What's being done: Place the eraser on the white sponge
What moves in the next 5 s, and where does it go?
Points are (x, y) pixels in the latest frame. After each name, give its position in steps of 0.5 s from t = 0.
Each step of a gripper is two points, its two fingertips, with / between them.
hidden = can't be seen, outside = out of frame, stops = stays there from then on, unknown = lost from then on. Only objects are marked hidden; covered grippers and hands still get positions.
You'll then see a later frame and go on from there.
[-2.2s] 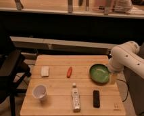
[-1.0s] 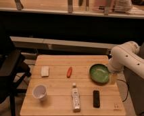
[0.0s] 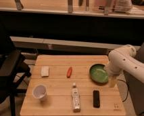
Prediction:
robot's right gripper: (110, 87)/(105, 71) (110, 90)/(104, 73) (110, 93)/(103, 76) (110, 94)/(101, 78) (109, 96)/(99, 80) (108, 97)/(97, 82) (106, 98)/(94, 84) (105, 99)/(93, 86) (104, 99)/(91, 87) (104, 100)/(90, 89) (103, 101)/(89, 90)

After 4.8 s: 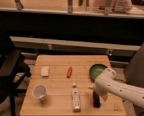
robot's right gripper: (104, 101)/(90, 90) (103, 102)/(89, 91) (102, 103)/(88, 93) (102, 104)/(88, 94) (102, 105)/(88, 95) (102, 106)/(88, 96) (102, 107)/(88, 96) stops

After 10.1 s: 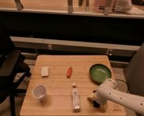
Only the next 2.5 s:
robot's right gripper: (103, 110)/(89, 100) (103, 110)/(90, 100) (103, 110)/(90, 101) (100, 108)/(92, 102) (97, 105)/(96, 104) (98, 101)/(97, 101)

